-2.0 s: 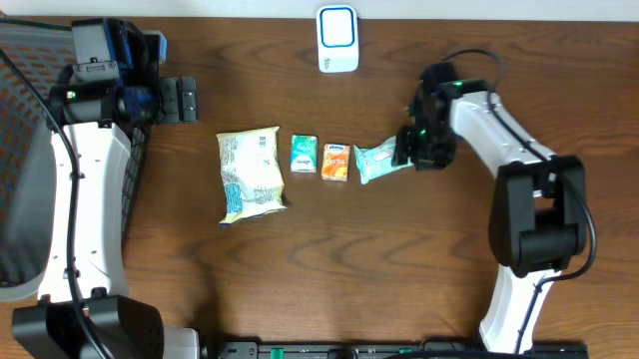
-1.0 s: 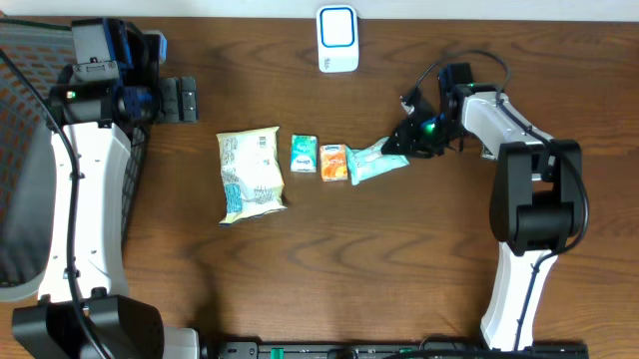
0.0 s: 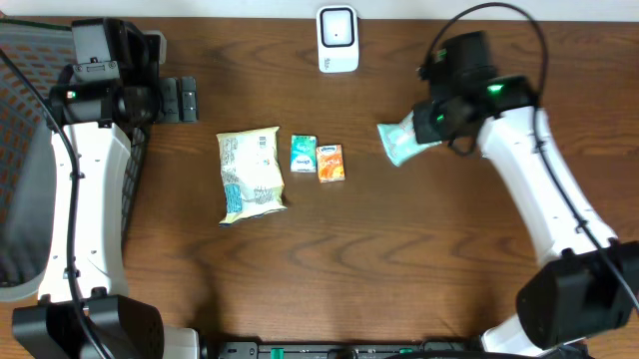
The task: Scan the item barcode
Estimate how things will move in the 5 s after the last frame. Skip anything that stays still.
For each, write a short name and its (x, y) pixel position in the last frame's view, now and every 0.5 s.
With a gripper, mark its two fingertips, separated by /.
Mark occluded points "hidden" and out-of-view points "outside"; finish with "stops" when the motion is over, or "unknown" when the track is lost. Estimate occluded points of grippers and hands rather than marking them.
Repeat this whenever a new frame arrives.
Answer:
pale green wipes packet: (409, 138) hidden (412, 160) (412, 160) (412, 163) (411, 167) (418, 167) (405, 154) (386, 145) (371, 146) (368, 146)
robot's right gripper: (426, 128)/(426, 128) (440, 132)/(440, 132) (375, 166)/(395, 148) (380, 150)/(401, 144) (391, 124)/(399, 123) (377, 157)/(384, 156) (414, 195)/(418, 194) (442, 172)/(447, 172) (405, 135)/(418, 135) (401, 123)/(421, 128) (384, 127)/(399, 131)

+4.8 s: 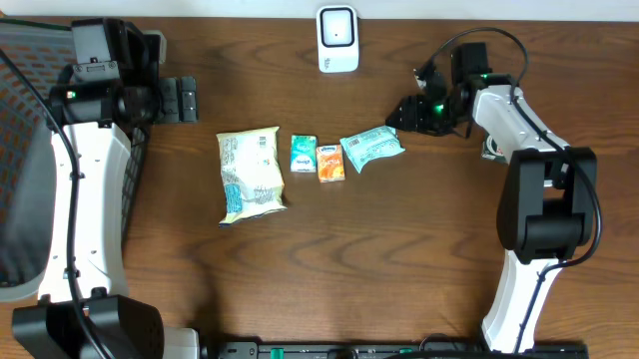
pale green wipes packet: (371, 146) (363, 147) (355, 149) (348, 151) (360, 97) (364, 90) hidden (352, 19) (346, 20) (337, 21) hidden
orange tissue pack: (330, 163) (328, 167) (325, 172) stops
robot's right gripper: (387, 121)/(405, 125) (376, 133)/(391, 137) (367, 148)/(368, 148) (365, 145)/(365, 145) (380, 90)/(380, 90) (380, 84)/(380, 84) (368, 13)/(368, 13) (355, 17)/(355, 17) (343, 22)/(343, 22) (335, 21)/(335, 21) (334, 18)/(334, 18)

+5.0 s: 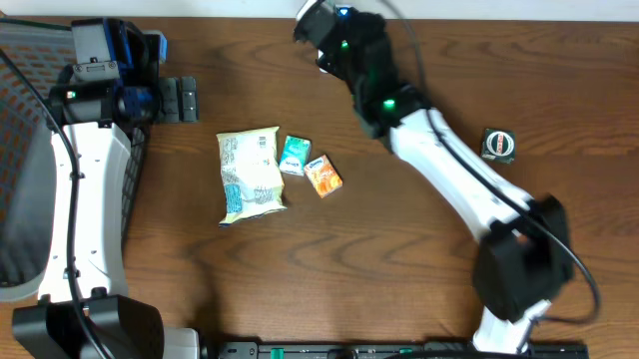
pale green wipes packet: hidden (411, 91) (477, 131) (496, 154) stops
orange tissue pack: (323, 176) (323, 176) (323, 176) (323, 176) (323, 176) (323, 176) (322, 174) (321, 172) (327, 162) (357, 119) (365, 110)
robot's right gripper: (334, 18)/(334, 18) (427, 88)/(427, 88) (495, 126)/(495, 126) (487, 133)/(513, 144) (369, 112)/(390, 113) (320, 165)/(336, 165) (324, 173)/(338, 173) (332, 184)/(332, 184) (333, 161)/(333, 161) (365, 127)/(365, 127) (400, 107)/(400, 107)

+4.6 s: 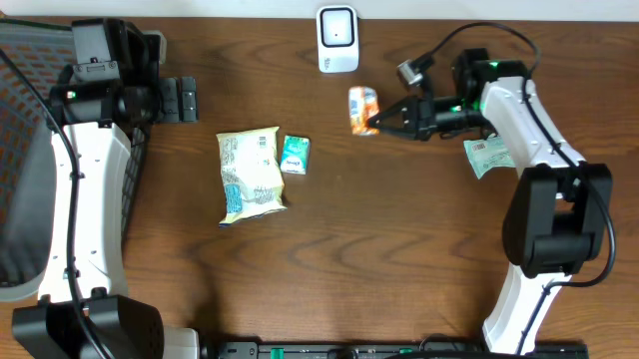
orange tissue pack: (363, 111) (365, 110) (367, 108) (367, 95) (363, 62) (359, 30) (354, 20) (348, 24) (393, 67) (466, 119) (501, 144)
robot's right gripper: (373, 121)/(373, 121) (403, 106)/(403, 106) (384, 138)/(384, 138) (380, 41)/(380, 41) (359, 5)/(359, 5) (361, 25)/(361, 25) (361, 27)/(361, 27) (357, 44)/(357, 44) (407, 85)/(407, 85) (478, 136)/(478, 136) (499, 147)/(517, 156)

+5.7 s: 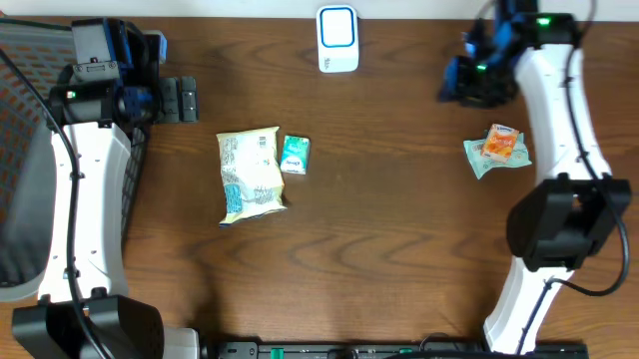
teal tissue pack: (295, 155) (295, 155) (295, 155) (295, 155) (295, 158) (334, 164) (363, 166) (364, 166) (364, 166) (358, 158) (347, 121)
robot's right gripper: (428, 93)/(446, 98) (314, 123)/(331, 125) (294, 144)/(312, 146) (297, 152)/(309, 154) (297, 162)/(298, 162) (345, 172)/(345, 172) (366, 171)/(381, 158) (372, 163)/(380, 160) (372, 179)/(378, 179) (365, 175)/(365, 175) (350, 135)/(350, 135)

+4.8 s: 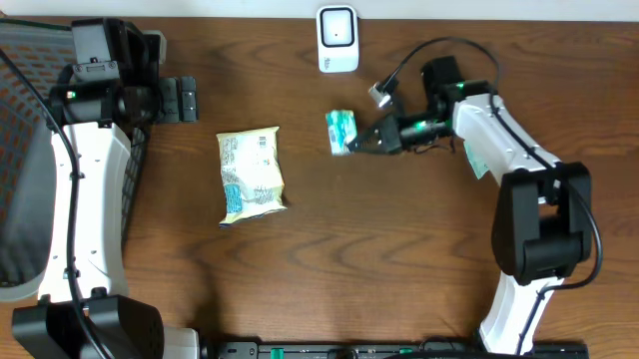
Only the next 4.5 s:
teal tissue pack: (341, 132) (356, 106) (388, 84) (374, 97) (359, 63) (350, 8) hidden (345, 17) hidden (372, 34)
robot's right gripper: (350, 146)/(350, 146) (363, 124)/(363, 124) (394, 103)/(394, 103) (392, 107)/(392, 107) (379, 58)/(379, 58) (353, 19)/(353, 19) (355, 29)/(355, 29) (357, 30)/(357, 30) (358, 41)/(358, 41) (434, 95)/(434, 95)

